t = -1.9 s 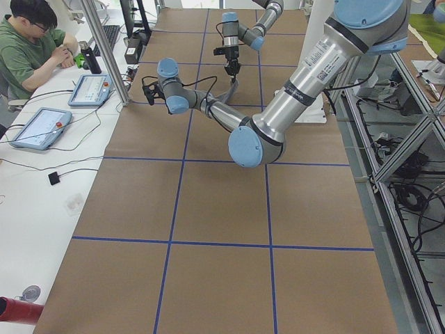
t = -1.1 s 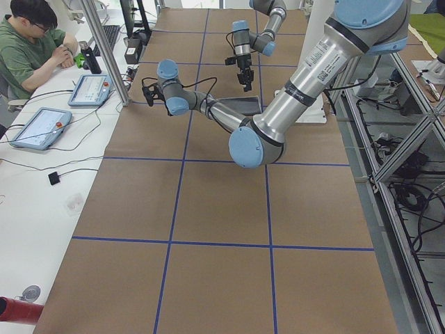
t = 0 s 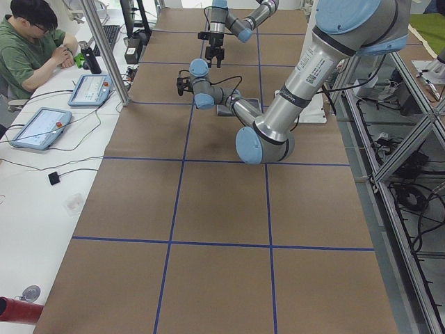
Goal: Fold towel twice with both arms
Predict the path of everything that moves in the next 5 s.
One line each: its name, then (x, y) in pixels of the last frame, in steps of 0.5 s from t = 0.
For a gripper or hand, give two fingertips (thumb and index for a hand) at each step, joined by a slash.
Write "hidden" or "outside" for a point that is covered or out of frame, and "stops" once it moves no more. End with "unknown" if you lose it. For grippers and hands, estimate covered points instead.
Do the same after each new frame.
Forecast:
grey and pink towel: (238, 106) (238, 106) (238, 106) (238, 106) (238, 106) (238, 106) (237, 105) (227, 104) (215, 104) (211, 104) (210, 104)
robot's left gripper: (198, 107)/(197, 92) (207, 118)/(210, 104) (212, 117)/(215, 104) (217, 115)/(219, 106) (220, 114)/(221, 107) (221, 108)/(221, 108) (218, 99)/(218, 99) (207, 95)/(207, 94) (195, 95)/(195, 95) (186, 99)/(188, 91) (186, 98)/(186, 84)
robot's right gripper: (209, 68)/(218, 68) (203, 60)/(211, 61) stops

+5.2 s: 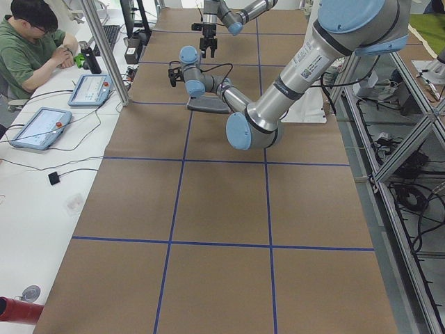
robot's left gripper: (192, 97)/(189, 82) (205, 100)/(197, 87) (220, 103)/(210, 91) (232, 102)/(222, 92) (235, 107)/(225, 97) (234, 109)/(224, 99) (232, 111)/(223, 101) (231, 111)/(223, 102) (230, 111)/(223, 103) (229, 109)/(225, 105) (227, 103)/(227, 103)

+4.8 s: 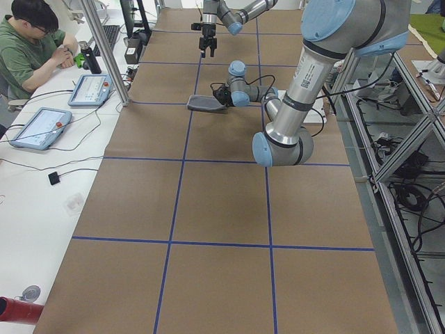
grey and pink towel: (207, 104) (204, 103) (201, 102) (197, 102) (195, 102) stops
robot's left gripper: (227, 105)/(227, 104) (224, 101)/(224, 101) (212, 96)/(212, 96) (200, 90)/(200, 89) (192, 91)/(192, 91) (191, 94)/(190, 94) (189, 94)/(189, 94) (188, 95)/(186, 93) (187, 95)/(177, 83) (182, 100)/(172, 87) (178, 126)/(170, 111)
robot's right gripper: (204, 58)/(212, 57) (204, 58)/(212, 57) (205, 58)/(212, 57) (205, 57)/(212, 57) (204, 58)/(212, 57) (204, 58)/(212, 57) (204, 58)/(212, 57) (204, 58)/(212, 57) (204, 58)/(212, 57) (201, 59)/(209, 58) (192, 66)/(199, 65)

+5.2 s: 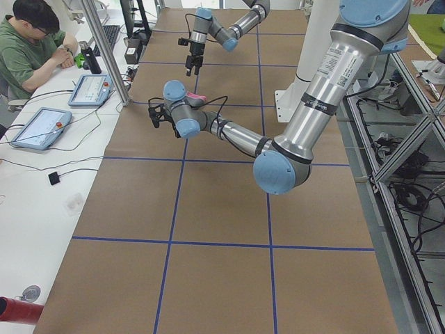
hand on the left: (67, 48)/(71, 54) (67, 48)/(71, 53) (67, 47)/(70, 53) (67, 47)/(70, 53) (66, 47)/(70, 53) (66, 47)/(70, 53) (65, 47)/(70, 54) (58, 41)/(62, 48) (39, 25)/(43, 32) outside outside
hand on the right: (65, 59)/(63, 67) (65, 59)/(63, 67) (65, 59)/(63, 67) (65, 58)/(63, 67) (65, 58)/(63, 67) (65, 59)/(63, 67) (65, 59)/(63, 67) (58, 53)/(57, 62) (40, 36)/(42, 47) outside outside
robot's right gripper: (189, 76)/(196, 75) (186, 94)/(193, 92) (184, 99)/(186, 98) (184, 101)/(184, 101) (182, 103)/(182, 103) (180, 103)/(180, 103) (179, 104)/(179, 104) (178, 105)/(178, 105) (181, 104)/(181, 104) (186, 103)/(186, 103) (191, 107)/(191, 107)

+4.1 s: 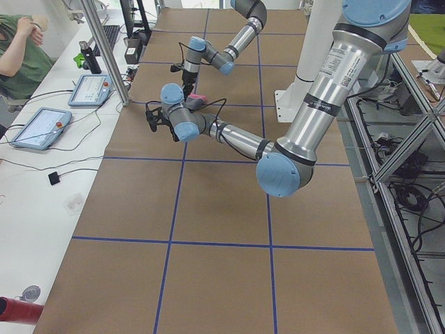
hand on the left: (33, 20)/(38, 27) outside outside outside (13, 36)/(16, 42) (37, 77)/(40, 82) (34, 71)/(37, 76) (31, 65)/(34, 71) stops
hand on the right: (35, 31)/(38, 42) outside outside outside outside (34, 65)/(38, 71) (33, 67)/(38, 75) (32, 68)/(38, 79) stops
robot's left gripper: (175, 139)/(169, 122) (175, 139)/(169, 122) (174, 139)/(168, 122) (173, 139)/(167, 122) (173, 139)/(167, 122) (172, 137)/(167, 120) (164, 165)/(164, 145) (151, 204)/(159, 183) (180, 240)/(188, 216) (189, 244)/(196, 219) (189, 230)/(195, 207)
robot's right gripper: (183, 103)/(183, 103) (188, 105)/(188, 105) (193, 108)/(193, 108) (193, 109)/(193, 109) (188, 97)/(191, 96) (186, 65)/(193, 63) (187, 37)/(190, 33) (194, 18)/(193, 12) (204, 11)/(204, 5) (211, 6)/outside (220, 1)/outside

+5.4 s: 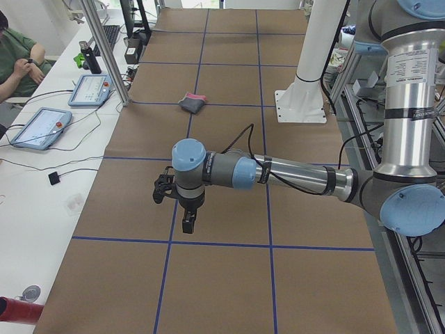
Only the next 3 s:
robot's left gripper: (190, 231)/(196, 207) (191, 231)/(196, 207) (190, 230)/(196, 206) (190, 230)/(195, 207) (190, 231)/(196, 207) (193, 236)/(197, 212) (194, 240)/(199, 216)

